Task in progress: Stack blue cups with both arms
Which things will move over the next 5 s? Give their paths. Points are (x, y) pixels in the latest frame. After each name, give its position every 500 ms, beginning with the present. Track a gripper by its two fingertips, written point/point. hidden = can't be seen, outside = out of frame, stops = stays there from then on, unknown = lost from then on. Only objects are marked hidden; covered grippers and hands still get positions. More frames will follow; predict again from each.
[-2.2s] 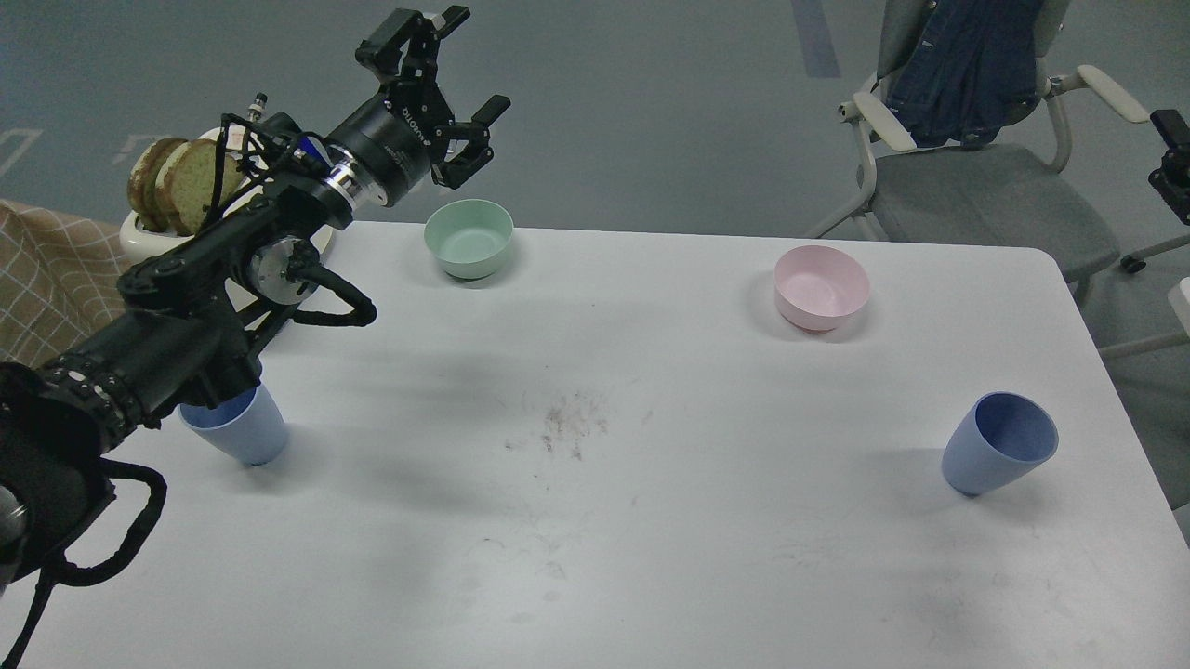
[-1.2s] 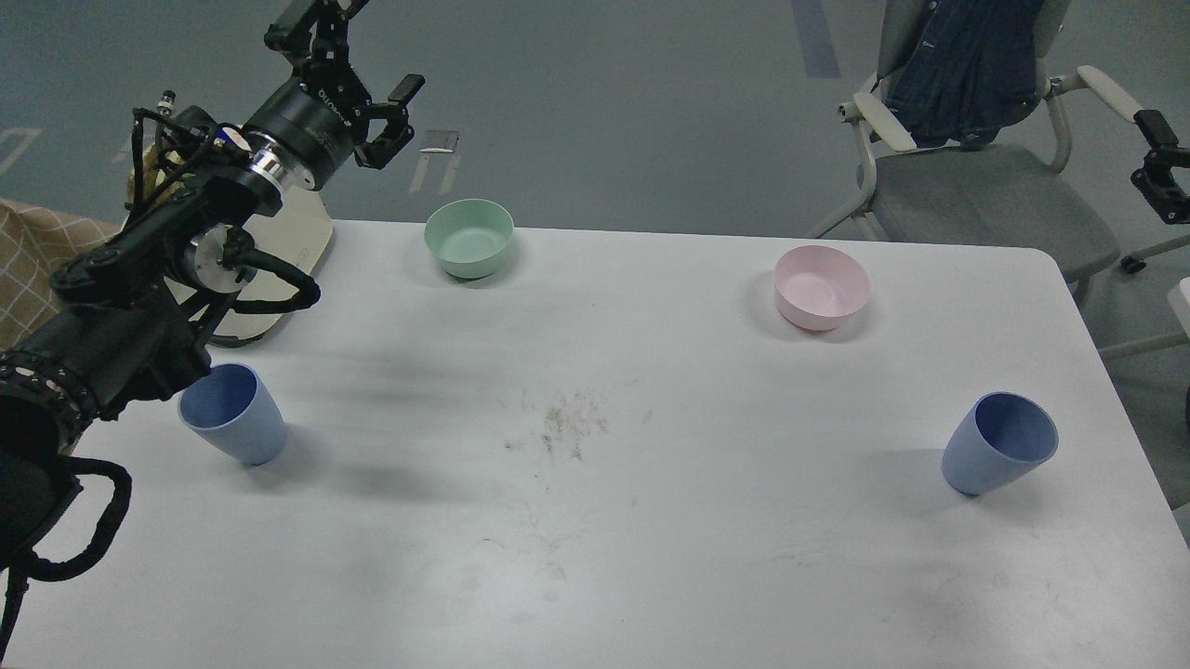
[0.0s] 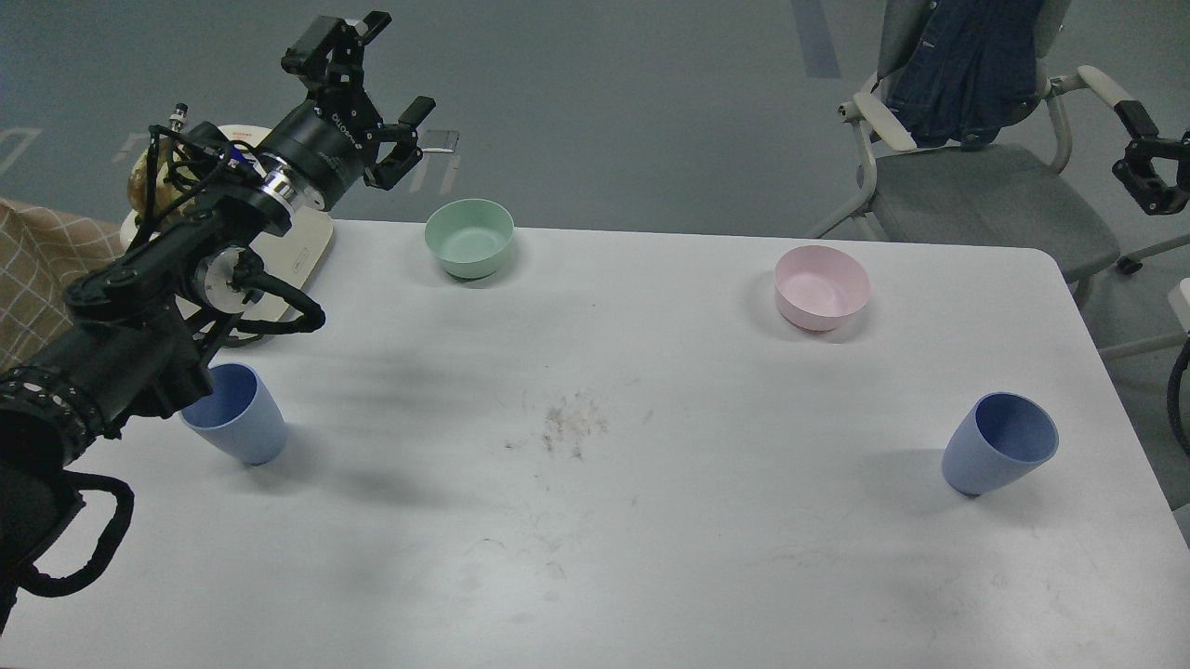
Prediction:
blue cup: (234, 413) (234, 413) (234, 413) (234, 413) (234, 413) (234, 413) (240, 407) (291, 372) (538, 301) (610, 351) (648, 398)
robot's left gripper: (382, 19)/(425, 97) (395, 6)/(436, 88) (452, 63)/(434, 109) (254, 337)/(195, 302) (213, 368)/(152, 357) (217, 380)/(168, 375) (214, 389)/(214, 389) (234, 363)/(234, 363) (524, 262)/(524, 262) (671, 365)/(671, 365) (660, 379)/(660, 379)
robot's right gripper: outside/(1131, 95) outside/(1117, 102) outside/(1116, 94) outside/(1113, 95) outside/(1107, 95) outside/(1104, 104) outside/(1108, 107) outside/(1114, 104) outside outside outside

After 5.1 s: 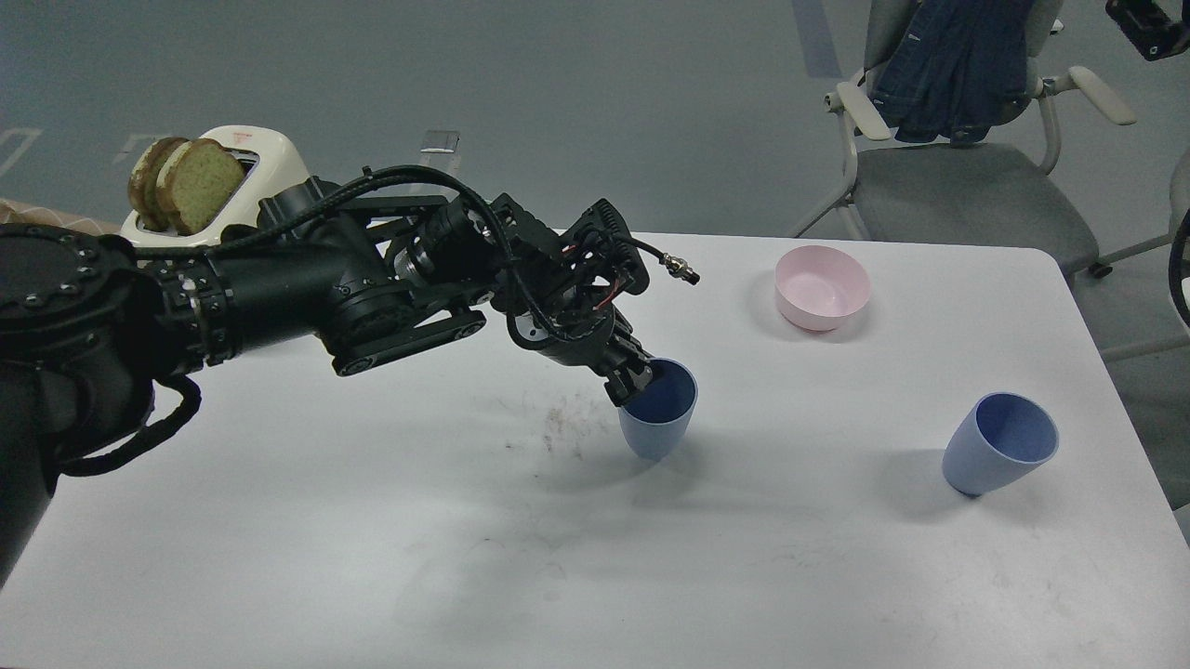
blue cup: (999, 444) (999, 444) (999, 444) (999, 444) (999, 444) (999, 444) (1003, 450) (948, 425) (813, 350) (686, 386) (658, 363)
robot's left gripper: (656, 376)/(656, 376) (644, 392)/(631, 362) (668, 308)/(626, 257) outside/(582, 20) (562, 9)/(555, 83) (612, 54)/(601, 124) stops
robot's right gripper: outside outside outside outside (1097, 278)/(1161, 302) (1043, 389)/(1105, 406) (1015, 433)/(1035, 437) (1009, 416)/(1009, 416) (919, 191)/(919, 191) (695, 356)/(695, 356) (676, 339)/(676, 339)

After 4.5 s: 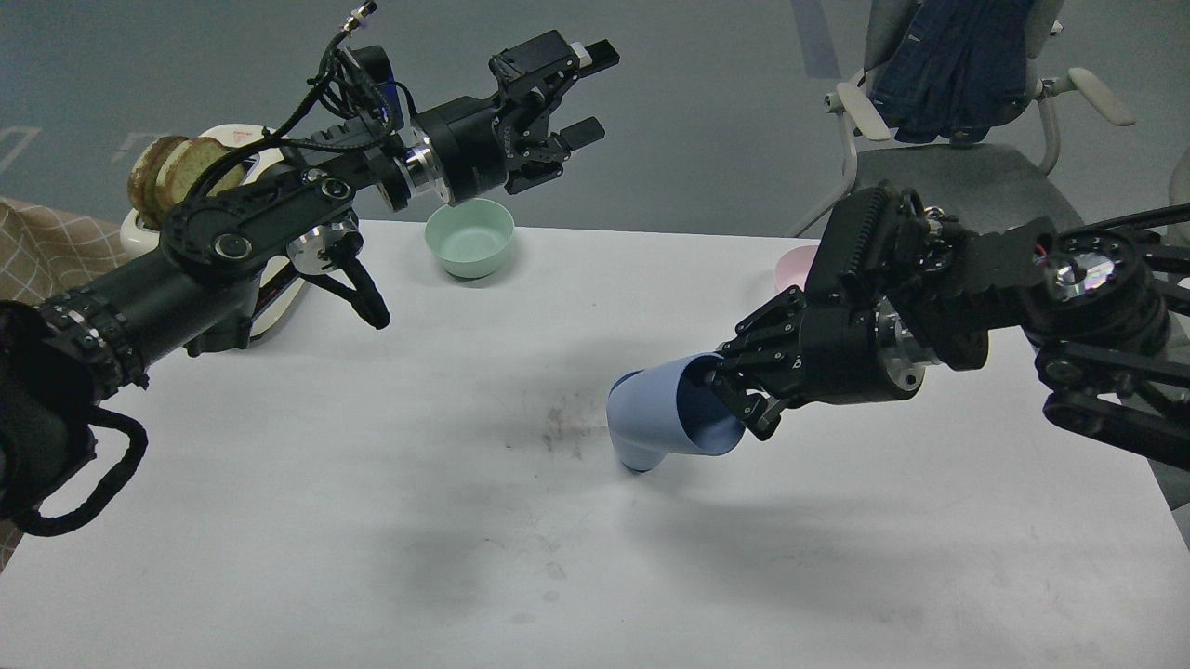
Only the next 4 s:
blue cup: (677, 405) (656, 359) (673, 396) (673, 389) (673, 382) (661, 389) (653, 399) (656, 396) (658, 385)
robot's left gripper: (610, 54)/(599, 125) (607, 56)/(596, 127) (610, 57)/(599, 127) (607, 56)/(597, 127) (607, 57)/(596, 128) (603, 56)/(594, 127) (598, 55)/(588, 126) (569, 43)/(561, 113) (468, 13)/(481, 87)
robot's right gripper: (692, 368)/(692, 368) (672, 333)/(672, 333) (676, 370)/(676, 370) (675, 355)/(675, 355) (681, 355)/(681, 355) (680, 365)/(688, 340) (647, 361)/(674, 284) (583, 107)/(639, 48) outside

